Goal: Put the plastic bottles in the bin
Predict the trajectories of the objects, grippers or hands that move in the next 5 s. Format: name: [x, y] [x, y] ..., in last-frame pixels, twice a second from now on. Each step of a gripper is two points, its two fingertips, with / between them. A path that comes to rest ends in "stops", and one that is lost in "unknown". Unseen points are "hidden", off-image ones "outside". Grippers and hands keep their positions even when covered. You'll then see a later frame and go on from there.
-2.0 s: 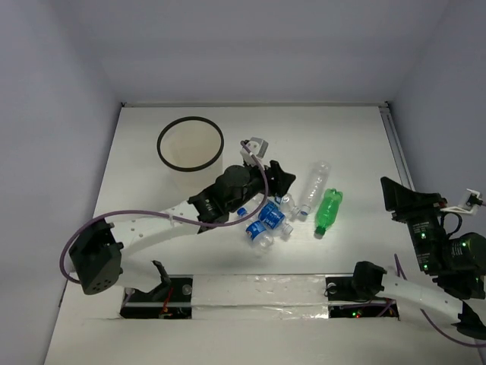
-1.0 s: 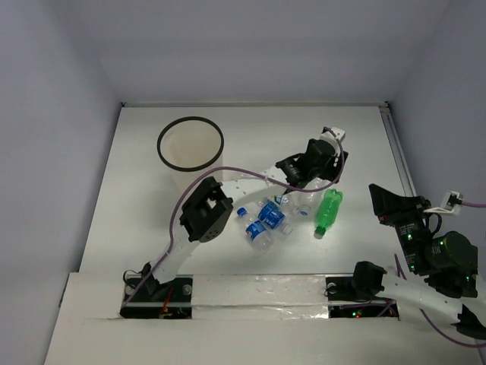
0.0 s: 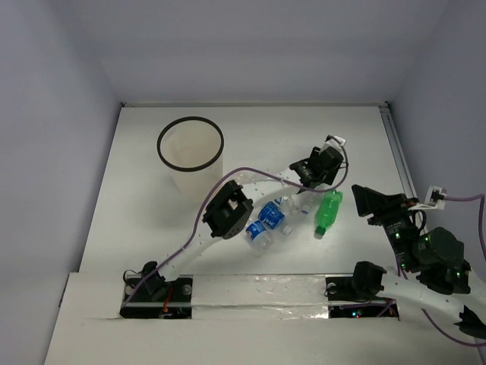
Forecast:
clear unlabeled bottle: [315, 188] [317, 164] [231, 130] [188, 115] [187, 145] [188, 152] stops
bottle with white and green label: [277, 195] [274, 194] [274, 194] [274, 194] [274, 194] [274, 194] [275, 194] [277, 191] [284, 153] [223, 98] [194, 114]
left gripper: [314, 157]/[333, 176] [309, 137]/[332, 152] [215, 105]/[235, 109] [170, 95]/[189, 91] [149, 119]/[192, 106] [158, 117]/[183, 108] [205, 166]/[221, 164] [227, 187]/[249, 200] [227, 190]/[251, 205] [207, 195]/[237, 205] [203, 199]/[233, 208]
right gripper: [352, 187]/[355, 184] [341, 189]/[345, 186] [294, 199]/[298, 195] [269, 202]/[274, 198] [265, 191]/[274, 178] [261, 193]/[275, 178] [259, 191]/[277, 177] [261, 183]/[280, 172] [272, 142]/[291, 134] [215, 81]/[232, 73] [183, 101]/[201, 91]

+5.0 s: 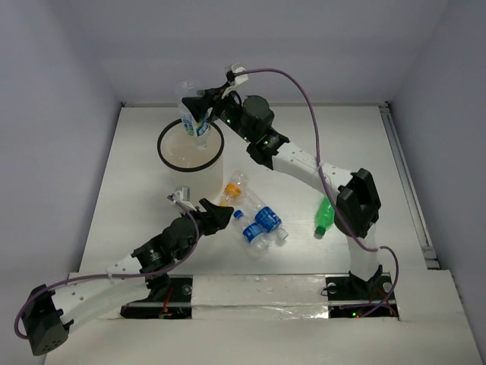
bottle with white and green label: [194, 114] [203, 148] stops
blue-label bottle with white cap: [264, 214] [264, 214] [264, 214] [264, 214] [264, 214] [266, 216] [270, 212] [279, 196] [237, 122] [170, 116] [168, 127]
left gripper: [203, 199]/[233, 208] [210, 199]/[238, 211] [224, 193]/[250, 203] [217, 189]/[253, 182] [226, 185]/[264, 179] [235, 186]/[272, 182] [243, 178]/[276, 176] [253, 158]/[285, 157] [208, 88]/[233, 90] [137, 103]/[156, 85] [138, 113]/[160, 102]
right gripper: [183, 101]/[200, 91] [186, 118]/[205, 106] [219, 115]/[226, 109] [279, 152]/[286, 147] [295, 179]/[308, 171] [298, 185]/[311, 177] [298, 187]/[311, 180] [304, 190]/[316, 182] [303, 192]/[314, 183] [293, 196]/[302, 186] [290, 196]/[298, 187]

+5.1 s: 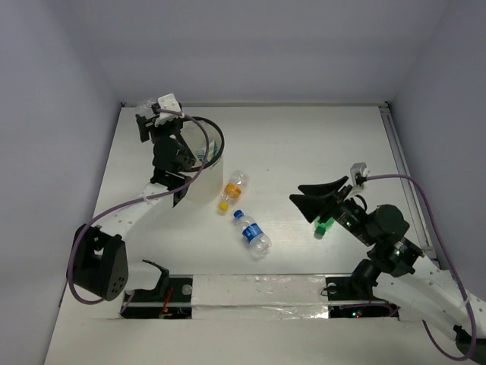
blue-label bottle with white cap: [167, 129] hidden hidden [187, 146] [187, 146] [187, 146] [187, 146] [187, 146] [187, 147] [187, 149] [187, 151]
green bottle: [328, 211] [328, 211] [328, 211] [328, 211] [328, 211] [328, 211] [323, 201] [300, 152] [221, 105] [180, 133] [179, 138]
left gripper: [138, 116]/[161, 105] [144, 119]/[196, 105] [131, 130]/[180, 110] [150, 157]/[184, 154] [198, 190]/[228, 201] [220, 208]/[246, 223] [226, 214]/[247, 230] [231, 213]/[249, 230] [234, 211]/[255, 225] [229, 215]/[254, 218] [227, 217]/[253, 215]
right gripper: [289, 196]/[298, 187] [283, 198]/[292, 189] [275, 197]/[282, 188] [260, 196]/[275, 180] [306, 184]/[325, 173] [317, 190]/[341, 191] [313, 188]/[338, 192] [290, 138]/[312, 126] [208, 94]/[232, 84] [166, 129]/[188, 119] [173, 135]/[192, 122]

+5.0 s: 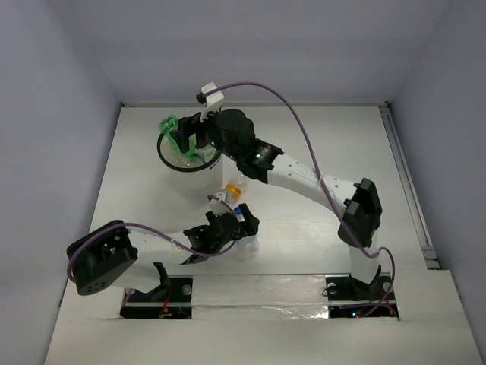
blue-label bottle with blue cap: [245, 230] [247, 230] [245, 227] [238, 166] [191, 131] [193, 136] [197, 145] stops
small orange-label bottle: [233, 190] [233, 190] [233, 190] [233, 190] [233, 190] [233, 190] [233, 190] [233, 190] [232, 190] [235, 189] [238, 176]
left gripper: [227, 217]/[253, 215] [229, 212]/[250, 210] [229, 209]/[250, 206] [216, 143]/[244, 144] [171, 119]/[193, 108] [169, 127]/[198, 115] [166, 137]/[214, 120] [153, 144]/[192, 133] [143, 152]/[174, 147] [141, 164]/[170, 162] [136, 169]/[165, 165]
right gripper: [172, 135]/[192, 122] [208, 147]/[225, 136] [250, 176]/[267, 167] [285, 174]/[301, 170] [286, 176]/[301, 171] [278, 179]/[294, 173] [255, 182]/[279, 174] [240, 179]/[263, 180] [229, 177]/[250, 185] [232, 174]/[251, 182] [235, 160]/[255, 165]

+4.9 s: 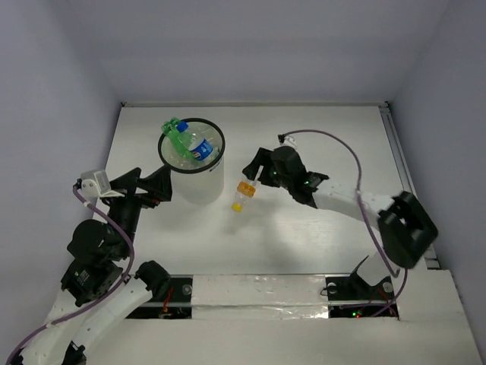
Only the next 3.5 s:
small orange-label bottle: [247, 188] [207, 132] [186, 129] [169, 141] [172, 143] [174, 144] [180, 146] [181, 146]
left gripper: [138, 168]/[168, 165] [125, 173]/[154, 165] [124, 173]/[153, 164] [123, 173]/[152, 164] [122, 173]/[151, 164] [122, 173]/[151, 164] [124, 173]/[153, 164] [127, 171]/[156, 162]
right gripper: [244, 172]/[263, 179] [200, 115]/[224, 108] [176, 127]/[197, 116] [154, 147]/[175, 133] [160, 147]/[180, 136] [164, 145]/[184, 138] [169, 135]/[191, 131] [184, 116]/[207, 111]

